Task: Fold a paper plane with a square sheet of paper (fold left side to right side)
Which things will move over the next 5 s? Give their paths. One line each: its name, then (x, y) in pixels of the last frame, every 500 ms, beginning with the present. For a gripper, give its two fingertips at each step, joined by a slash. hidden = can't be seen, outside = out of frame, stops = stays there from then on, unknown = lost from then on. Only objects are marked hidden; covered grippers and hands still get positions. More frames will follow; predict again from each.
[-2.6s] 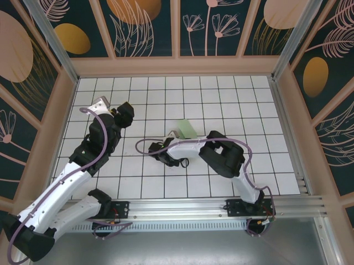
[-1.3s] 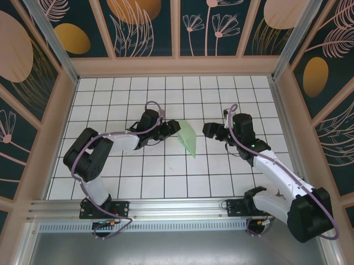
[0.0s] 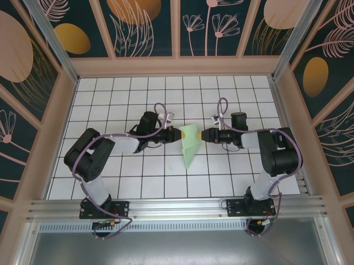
robot's left gripper: (184, 136)/(184, 136) (185, 137)/(185, 137) (180, 139)/(183, 138) (172, 130)/(179, 132) (191, 149)/(200, 153) (187, 156)/(197, 161) (184, 156)/(194, 161) (184, 156)/(191, 159) (188, 158)/(190, 158) (188, 155)/(188, 155) (191, 155)/(191, 155)
robot's right gripper: (198, 136)/(202, 137) (197, 137)/(198, 137) (197, 139)/(197, 139) (199, 141)/(199, 141) (198, 139)/(198, 139) (197, 138)/(197, 138) (197, 138)/(197, 138) (196, 139)/(197, 139) (198, 135)/(202, 138) (203, 138)/(209, 142) (195, 141)/(202, 145)

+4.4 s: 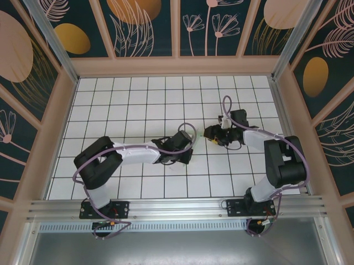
robot's left gripper: (189, 156)/(189, 156) (191, 155)/(191, 155) (192, 155)/(192, 155) (192, 157)/(192, 157) (190, 155)/(194, 155) (181, 143)/(185, 142) (186, 143)/(189, 142) (188, 141)/(190, 140) stops
robot's right gripper: (203, 135)/(209, 139) (196, 141)/(203, 144) (192, 142)/(199, 145) (192, 142)/(199, 145) (192, 142)/(199, 145) (192, 142)/(199, 145) (192, 142)/(199, 145) (192, 142)/(199, 145) (192, 142)/(199, 145) (192, 142)/(199, 145) (195, 137)/(200, 139)

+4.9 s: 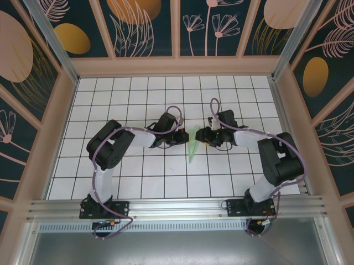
robot's left gripper: (189, 139)/(189, 139) (189, 139)/(189, 139) (190, 139)/(190, 139) (190, 139)/(190, 139) (191, 138)/(192, 138) (192, 138)/(192, 138) (191, 137)/(193, 137) (182, 136)/(186, 136) (198, 149)/(202, 149) (197, 151)/(202, 151) (196, 152)/(200, 152)
robot's right gripper: (195, 139)/(201, 141) (194, 135)/(197, 137) (193, 134)/(196, 136) (194, 135)/(197, 137) stops

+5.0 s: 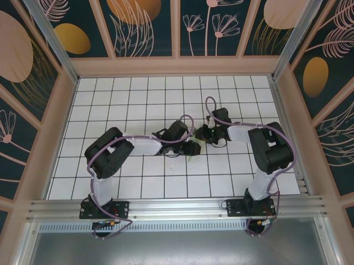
robot's right gripper: (196, 137)/(199, 139) (196, 137)/(199, 138) (201, 139)/(201, 139) (197, 142)/(197, 142) (195, 141)/(196, 141) (194, 141)/(195, 141) (195, 140)/(195, 140) (196, 136)/(197, 137) (199, 130)/(200, 131) (199, 128)/(200, 129) (203, 122)/(204, 122)

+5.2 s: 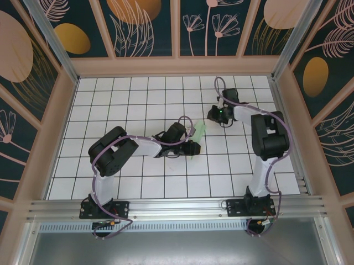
robot's left gripper: (197, 152)/(200, 152) (197, 152)/(200, 152) (196, 153)/(199, 153) (194, 158)/(197, 158) (190, 161)/(194, 161) (197, 146)/(201, 146) (194, 151)/(198, 151) (194, 159)/(198, 160) (186, 143)/(191, 143) (161, 127)/(171, 127) (158, 130)/(168, 129)
robot's right gripper: (208, 117)/(210, 118) (196, 125)/(198, 125) (197, 128)/(198, 129) (197, 128)/(198, 129) (197, 128)/(198, 129) (197, 128)/(198, 129) (197, 128)/(198, 129) (197, 128)/(198, 129) (198, 119)/(202, 120) (194, 121)/(204, 123) (202, 136)/(212, 138)

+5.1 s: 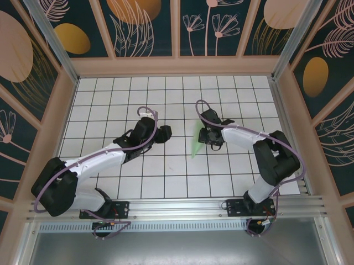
light green folded paper: (198, 136) (197, 136) (185, 137) (189, 144) (189, 144) (189, 143) (189, 143) (189, 143) (192, 141) (200, 134) (202, 136)
robot's left gripper: (158, 130)/(168, 129) (156, 130)/(167, 129) (152, 127)/(164, 125) (150, 127)/(163, 125) (139, 126)/(158, 123) (139, 126)/(158, 123) stops
robot's right gripper: (203, 139)/(213, 140) (201, 136)/(202, 136) (189, 136)/(190, 136) (201, 141)/(207, 142) (185, 149)/(194, 147) (186, 152)/(195, 150) (184, 148)/(194, 145) (183, 149)/(192, 146) (187, 148)/(190, 147) (199, 140)/(200, 140) (201, 141)/(203, 141)

